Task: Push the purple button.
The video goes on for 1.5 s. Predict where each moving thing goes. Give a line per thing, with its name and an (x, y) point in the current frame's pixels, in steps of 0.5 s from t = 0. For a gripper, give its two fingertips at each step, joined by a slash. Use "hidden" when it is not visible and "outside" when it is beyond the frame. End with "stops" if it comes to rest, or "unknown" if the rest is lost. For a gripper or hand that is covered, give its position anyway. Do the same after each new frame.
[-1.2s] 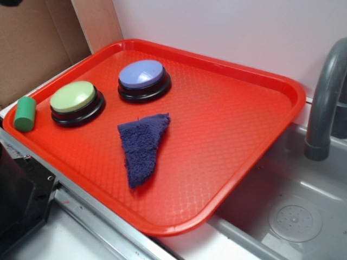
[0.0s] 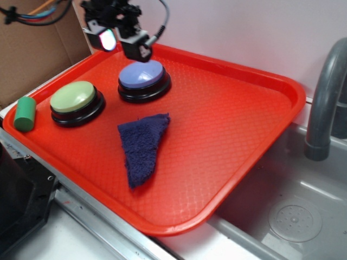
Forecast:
robot's right gripper: (116, 56)/(145, 64) (130, 66)/(158, 73) (123, 70)/(152, 77) (100, 42)/(135, 48)

